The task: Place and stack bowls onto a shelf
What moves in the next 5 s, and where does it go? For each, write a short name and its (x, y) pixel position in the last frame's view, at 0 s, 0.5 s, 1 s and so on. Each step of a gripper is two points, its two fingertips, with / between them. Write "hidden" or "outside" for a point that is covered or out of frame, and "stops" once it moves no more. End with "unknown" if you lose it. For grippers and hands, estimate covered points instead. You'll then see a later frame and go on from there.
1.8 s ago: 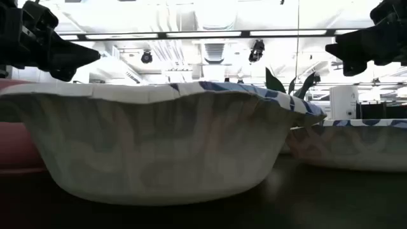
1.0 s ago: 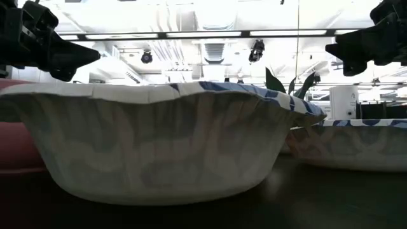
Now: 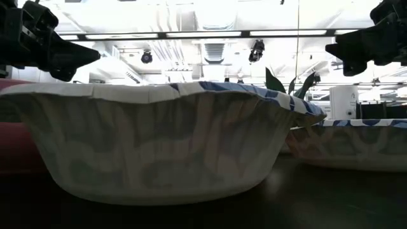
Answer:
white paper bowl with blue pattern: (271, 135) (271, 135) (271, 135) (271, 135) (271, 135) (271, 135) (271, 135) (270, 127) (269, 107) (259, 80) (217, 47)
left gripper: (100, 54)/(99, 57) (100, 54)/(99, 57) (96, 29)/(95, 32) (91, 5)/(90, 6) (95, 0)/(95, 0) stops
right gripper: (326, 46)/(326, 50) (326, 46)/(326, 50) (318, 31)/(318, 38) (311, 16)/(309, 27) (296, 26)/(294, 35) (286, 76)/(289, 82) (284, 100)/(290, 106) (283, 101)/(288, 107) (279, 81)/(282, 86) (267, 53)/(269, 56) (227, 20)/(229, 23)

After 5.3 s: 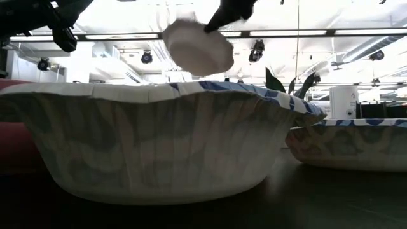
white paper bowl with blue pattern: (198, 48) (198, 74) (196, 79) (195, 81) (193, 83) (191, 86) (189, 88) stops
left gripper: (96, 0)/(95, 0) (96, 0)/(95, 0) (96, 0)/(95, 0) (96, 0)/(95, 0) (98, 0)/(97, 0) (102, 0)/(101, 0) (106, 0)/(104, 0) (107, 25)/(105, 37) (108, 51)/(106, 73) (111, 81)/(104, 99) (112, 114)/(104, 122)
right gripper: (204, 29)/(206, 32) (197, 59)/(199, 61) (203, 61)/(204, 66) (206, 54)/(206, 60) (211, 51)/(211, 55) (221, 52)/(222, 56) (230, 54)/(232, 57) (254, 45)/(256, 48) (279, 36)/(279, 39) (286, 31)/(286, 35) (285, 32)/(286, 36)

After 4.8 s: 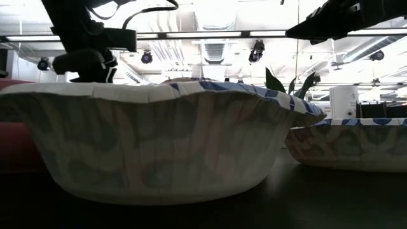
blue ribbed bowl: hidden hidden hidden (117, 83) (130, 52) (132, 74) (132, 78) (132, 82) (129, 78) (125, 74) (125, 74)
left gripper: (110, 109)/(100, 121) (113, 106)/(107, 113) (115, 95)/(111, 98) (120, 74)/(118, 76) (129, 43)/(127, 45) (134, 65)/(132, 68) (134, 68)/(132, 71) (134, 71)/(132, 74) (130, 61)/(130, 66) (125, 49)/(126, 55) (119, 25)/(113, 41)

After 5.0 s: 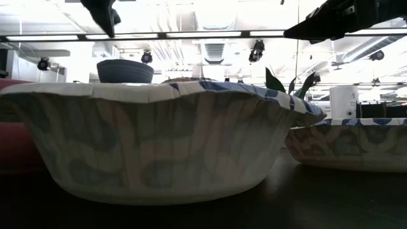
blue ribbed bowl: (125, 74) (127, 75) (131, 79) stops
green ribbed bowl: (16, 124) (16, 124) (16, 124) (16, 124) (16, 124) (16, 124) (16, 124) (20, 102) (53, 58) (119, 27) (130, 50)
left gripper: (120, 22)/(113, 38) (116, 66)/(111, 73) (121, 38)/(104, 38) (78, 14)/(50, 9) (25, 52)/(6, 50) (8, 94)/(0, 96) (4, 108)/(0, 111) (0, 86)/(0, 89) (33, 34)/(33, 36) (116, 12)/(114, 15) (133, 39)/(132, 42)

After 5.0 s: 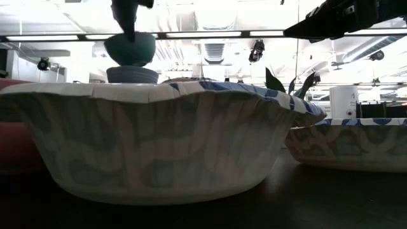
green ribbed bowl: (130, 50) (135, 60) (135, 62) (134, 63) (133, 64) (133, 64) (133, 65) (132, 68) (132, 71) stops
left gripper: (133, 39)/(132, 42) (136, 51)/(135, 54) (137, 53)/(136, 57) (137, 52)/(136, 56) (141, 46)/(140, 50) (151, 33)/(149, 37) (159, 27)/(156, 29) (157, 43)/(155, 45) (154, 55)/(152, 58) (137, 53)/(135, 56) (131, 48)/(129, 50)

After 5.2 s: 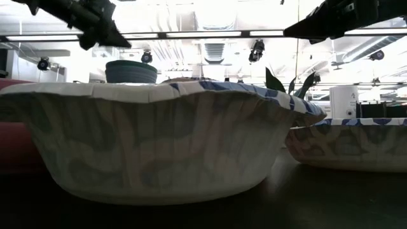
white paper bowl with blue pattern: (362, 144) (362, 144) (362, 144) (362, 144) (362, 144) (362, 118) (352, 84) (281, 29) (208, 30) (197, 59) (194, 67)
left gripper: (132, 45)/(130, 48) (138, 0)/(136, 1) (147, 8)/(145, 12) (151, 6)/(149, 10) (151, 7)/(149, 11) (151, 8)/(149, 13) (155, 13)/(152, 18) outside outside outside outside
right gripper: (283, 31)/(284, 35) (266, 11)/(267, 17) (288, 38)/(298, 58) (292, 64)/(314, 96) (294, 112)/(320, 130) (305, 124)/(311, 128) (301, 83)/(306, 87) (265, 35)/(268, 38) (228, 32)/(230, 36) (216, 59)/(218, 61) (212, 65)/(214, 67)

